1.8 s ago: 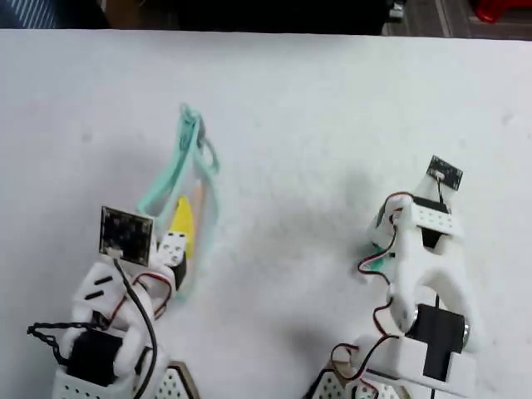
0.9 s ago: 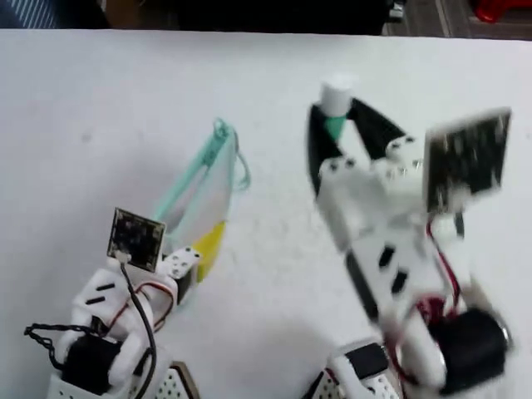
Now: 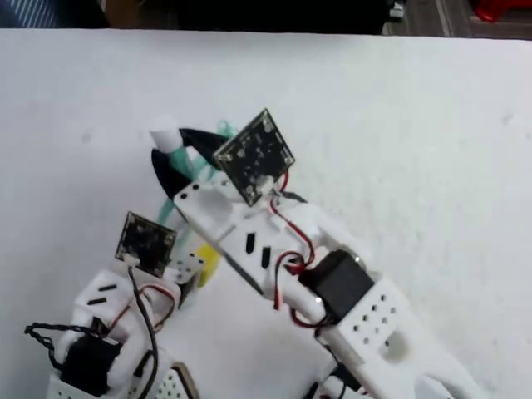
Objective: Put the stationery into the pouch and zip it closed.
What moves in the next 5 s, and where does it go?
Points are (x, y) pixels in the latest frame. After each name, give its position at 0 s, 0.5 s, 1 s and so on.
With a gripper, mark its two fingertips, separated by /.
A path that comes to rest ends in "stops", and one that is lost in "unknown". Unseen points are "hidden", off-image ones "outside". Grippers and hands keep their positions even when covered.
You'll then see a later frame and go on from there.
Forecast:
clear pouch with teal zipper: (193, 208) (192, 205) (190, 202) (185, 200) (197, 207) (233, 176) (273, 149) (259, 193) (248, 199) (248, 175) (239, 199)
orange pen: hidden hidden hidden (199, 223) hidden hidden hidden hidden (233, 191) (233, 155) hidden
left gripper: (179, 213)/(223, 229) (172, 207)/(217, 217) (168, 201)/(210, 207) (173, 200)/(194, 201) (195, 206)/(206, 210) (182, 204)/(211, 213) (135, 191)/(190, 198) (119, 179)/(167, 174) (172, 189)/(217, 200) (167, 201)/(218, 215) (149, 194)/(203, 219)
right gripper: (154, 150)/(180, 129) (175, 171)/(210, 140) (195, 184)/(235, 147) (214, 146)/(231, 130) (215, 155)/(229, 146) (228, 148)/(235, 141) (244, 145)/(250, 137) (244, 193)/(249, 184) (247, 208)/(251, 198) (243, 174)/(247, 163) (230, 197)/(234, 186)

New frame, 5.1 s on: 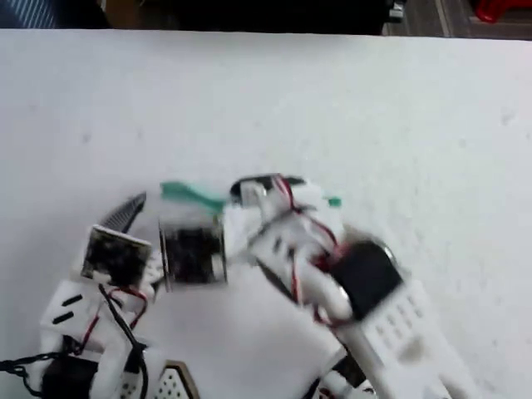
clear pouch with teal zipper: (237, 204) (235, 231) (223, 229) (202, 210) (199, 211) (199, 216) (201, 222) (193, 219) (193, 211) (199, 204) (202, 197)
green and white glue stick: hidden (253, 206) (239, 198) hidden hidden hidden hidden hidden hidden (220, 196) (220, 193)
left gripper: (145, 193)/(199, 220) (181, 200)/(229, 249) (214, 214)/(234, 243) (193, 193)/(206, 201) (192, 185)/(206, 190) (188, 183)/(208, 192) (184, 185)/(211, 204) (178, 187)/(195, 193) (183, 192)/(196, 194) stops
right gripper: (228, 201)/(231, 190) (229, 244)/(230, 233) (223, 232)/(228, 210) (237, 192)/(265, 132) (213, 191)/(247, 144) (201, 185)/(231, 151) (197, 175)/(217, 154) (190, 160)/(204, 142) (213, 125)/(222, 110) (247, 105)/(255, 96) (289, 93)/(297, 88)

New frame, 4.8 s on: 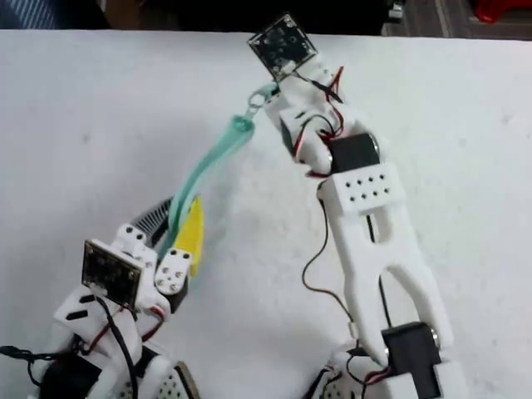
clear pouch with teal zipper: (203, 198) (202, 195) (199, 199) (198, 202) (198, 202) (203, 198) (228, 182) (253, 166) (270, 158) (258, 176) (253, 177)
green and white glue stick: (221, 193) (219, 193) hidden hidden hidden hidden hidden hidden (282, 135) (266, 158) (264, 159)
orange pen: hidden hidden hidden hidden hidden hidden hidden hidden (242, 155) (225, 169) (222, 169)
left gripper: (185, 194)/(198, 196) (182, 195)/(194, 198) (180, 196)/(192, 198) (180, 195)/(192, 198) (180, 195)/(193, 198) (177, 194)/(192, 196) (157, 190)/(186, 189) (138, 186)/(180, 182) (124, 182)/(176, 178) (128, 182)/(176, 180) (131, 181)/(164, 180)
right gripper: (273, 91)/(280, 86) (314, 96)/(321, 92) (268, 120)/(280, 113) (210, 145)/(235, 133) (195, 154)/(223, 141) (211, 149)/(221, 144) (255, 138)/(264, 134) (298, 127)/(307, 124) (331, 124)/(339, 122) (326, 147)/(338, 145) (339, 141)/(363, 138)

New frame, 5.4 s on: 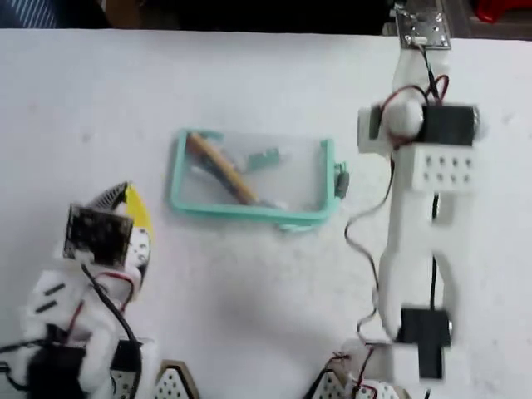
left gripper: (127, 182)/(131, 183) (82, 200)/(88, 203) (85, 206)/(95, 209) (140, 212)/(150, 214) (160, 229)/(168, 232) (169, 268)/(175, 270) stops
right gripper: (381, 133)/(394, 133) (424, 221)/(436, 220) (420, 242)/(431, 241) (384, 209)/(393, 208) (353, 219)/(362, 218) (350, 266)/(358, 265) (351, 269)/(360, 268) (353, 272)/(361, 272) stops

